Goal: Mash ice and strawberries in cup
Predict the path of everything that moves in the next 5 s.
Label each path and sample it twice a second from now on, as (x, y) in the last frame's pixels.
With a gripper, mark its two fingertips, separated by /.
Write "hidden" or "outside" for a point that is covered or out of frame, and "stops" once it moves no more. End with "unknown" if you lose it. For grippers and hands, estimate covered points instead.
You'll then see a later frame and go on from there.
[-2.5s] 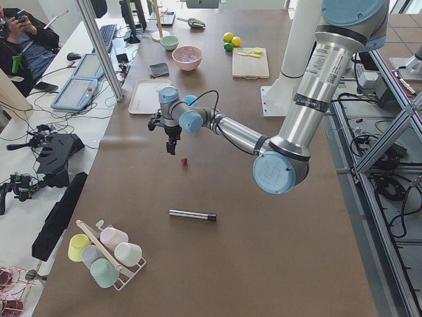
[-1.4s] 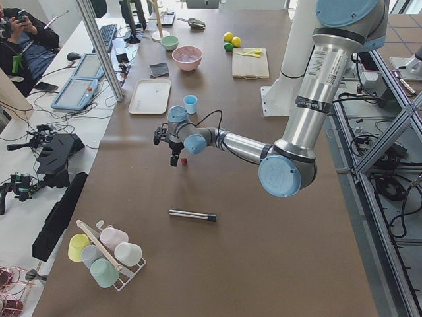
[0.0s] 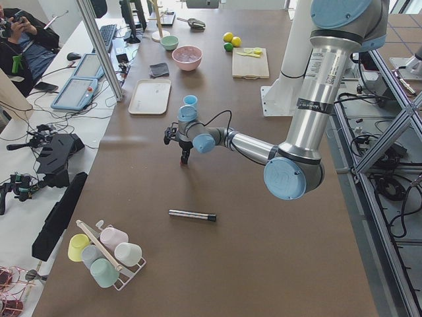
red strawberry: (184, 161) (181, 158) (178, 155) (175, 145) (175, 118) (180, 106) (185, 95) hidden hidden hidden hidden
robot's left gripper: (186, 164)/(188, 154) (185, 167)/(187, 159) (181, 165)/(183, 160) (175, 148)/(177, 143) (176, 120)/(177, 115) (181, 106)/(181, 101) (186, 98)/(186, 94) (189, 98)/(188, 94) (191, 99)/(191, 94) (189, 105)/(188, 93) (179, 135)/(181, 122)

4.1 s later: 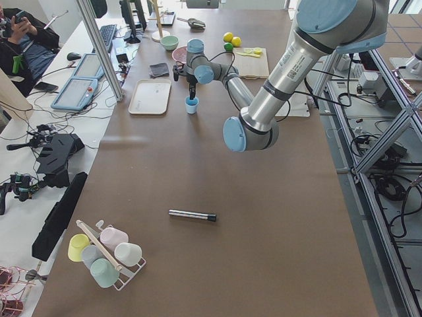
steel muddler with black tip: (193, 215) (193, 215) (193, 215) (193, 215) (193, 215) (193, 215) (193, 215) (188, 204) (182, 191) (170, 139) (161, 88)
robot's left gripper: (192, 100)/(191, 92) (187, 109)/(186, 97) (177, 144)/(179, 131) (169, 198)/(175, 181) (172, 219)/(177, 201) (176, 223)/(180, 208) (181, 224)/(185, 210) (181, 216)/(183, 211) (172, 190)/(174, 185) (148, 131)/(151, 127) (151, 84)/(153, 80)

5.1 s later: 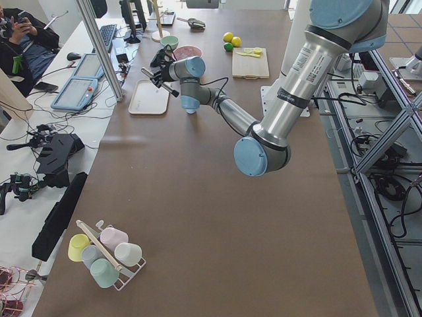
steel muddler with black tip: (160, 82) (168, 82) (175, 83) (181, 84) (183, 86) (182, 89) (181, 89) (181, 88) (181, 88) (180, 79) (177, 82)
robot's left gripper: (152, 81)/(155, 77) (163, 72)/(165, 68) (171, 80)/(173, 77) (175, 82)/(177, 79) (178, 85)/(180, 82) (177, 86)/(179, 82) (177, 91)/(179, 88) (176, 78)/(178, 75) (176, 85)/(177, 82) (177, 77)/(179, 74) (169, 74)/(171, 70)

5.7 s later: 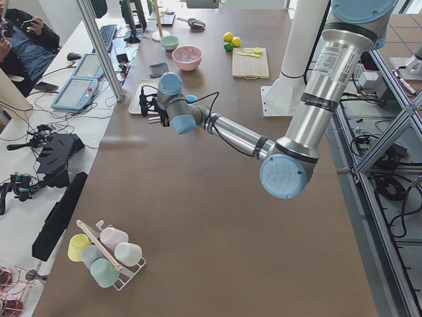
steel muddler with black tip: (171, 118) (178, 177) (183, 191) (187, 200) stops
robot's left gripper: (163, 123)/(162, 118) (169, 180)/(169, 174) (176, 201)/(177, 195) (175, 206)/(177, 188) (153, 192)/(157, 173) (155, 193)/(160, 172) (159, 201)/(164, 179) (173, 218)/(175, 194) (169, 221)/(170, 197) (172, 228)/(173, 203) (175, 231)/(180, 206)
robot's right gripper: (214, 4)/outside (214, 4)/outside (213, 4)/outside (213, 4)/outside (212, 3)/outside (211, 4)/outside (211, 5)/(212, 1) (209, 5)/(209, 1) (206, 2)/outside stops

